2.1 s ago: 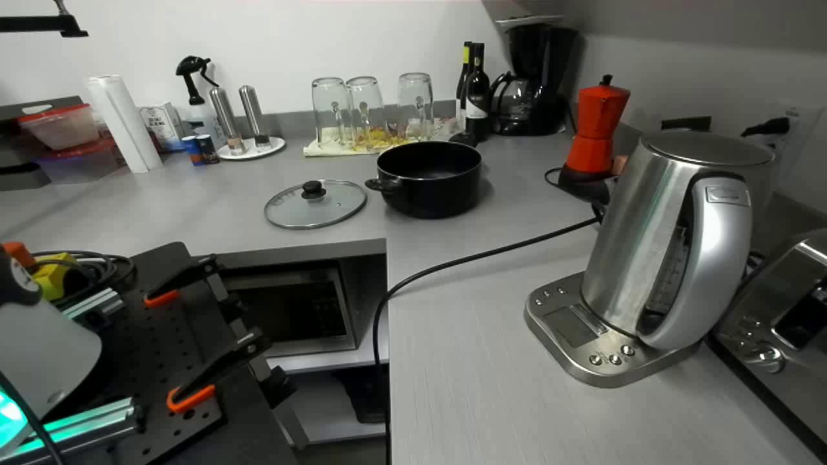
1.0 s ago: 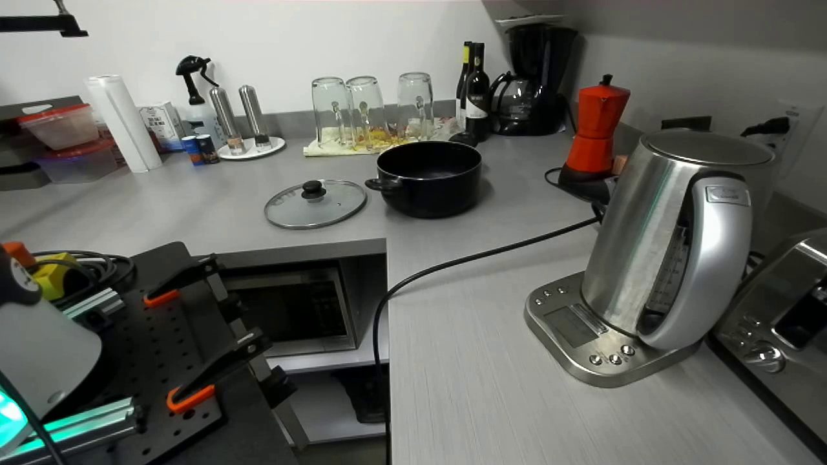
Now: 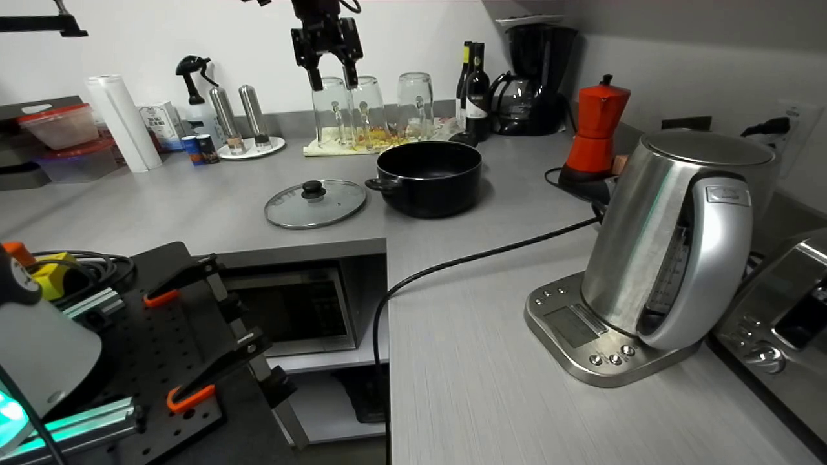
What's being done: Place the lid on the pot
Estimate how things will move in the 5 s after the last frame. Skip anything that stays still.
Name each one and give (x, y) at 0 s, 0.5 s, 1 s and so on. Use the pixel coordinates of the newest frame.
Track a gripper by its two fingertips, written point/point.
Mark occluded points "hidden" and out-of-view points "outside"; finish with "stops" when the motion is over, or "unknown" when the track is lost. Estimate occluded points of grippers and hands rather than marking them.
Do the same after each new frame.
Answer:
glass lid with black knob: (315, 203) (315, 203) (315, 203) (315, 203) (315, 203) (315, 203) (315, 203) (315, 203) (311, 199) (299, 182) (315, 146)
gripper: (352, 88)/(321, 91) (353, 129)/(319, 135) (354, 164)/(320, 172) (349, 185)/(315, 195) (337, 180)/(303, 190) (334, 178)/(299, 188) (331, 182)/(295, 188) (323, 188)/(303, 191) (320, 187)/(301, 189) (307, 166)/(288, 170) (320, 127)/(300, 132)

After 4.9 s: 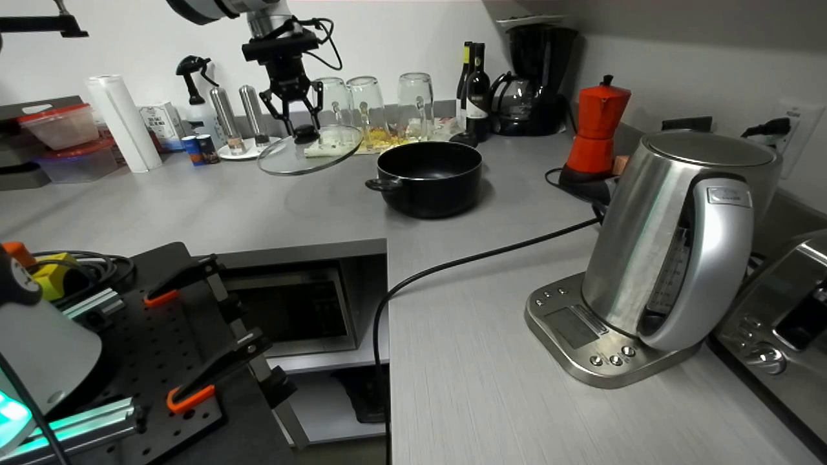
glass lid with black knob: (310, 150) (345, 117) (381, 108) (410, 110) (428, 124) (433, 139) (431, 147) (433, 151) stops
gripper: (316, 132)/(297, 137) (350, 99)/(330, 105) (388, 84)/(368, 89) (416, 93)/(397, 96) (437, 107)/(418, 108) (439, 125)/(421, 125) (437, 133)/(420, 131) (441, 138)/(424, 135) stops

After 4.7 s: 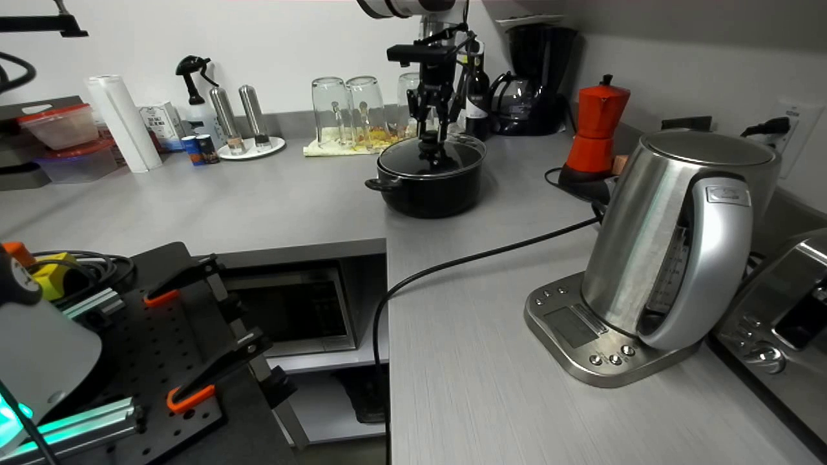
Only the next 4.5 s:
gripper: (440, 143)/(423, 140) (439, 143)/(423, 140) (438, 144)/(421, 141) (437, 145)/(421, 141) (437, 147)/(421, 143) (437, 147)/(420, 143) (436, 147)/(419, 144) (436, 148)/(418, 145) (444, 147)/(411, 143) (442, 133)/(408, 131)

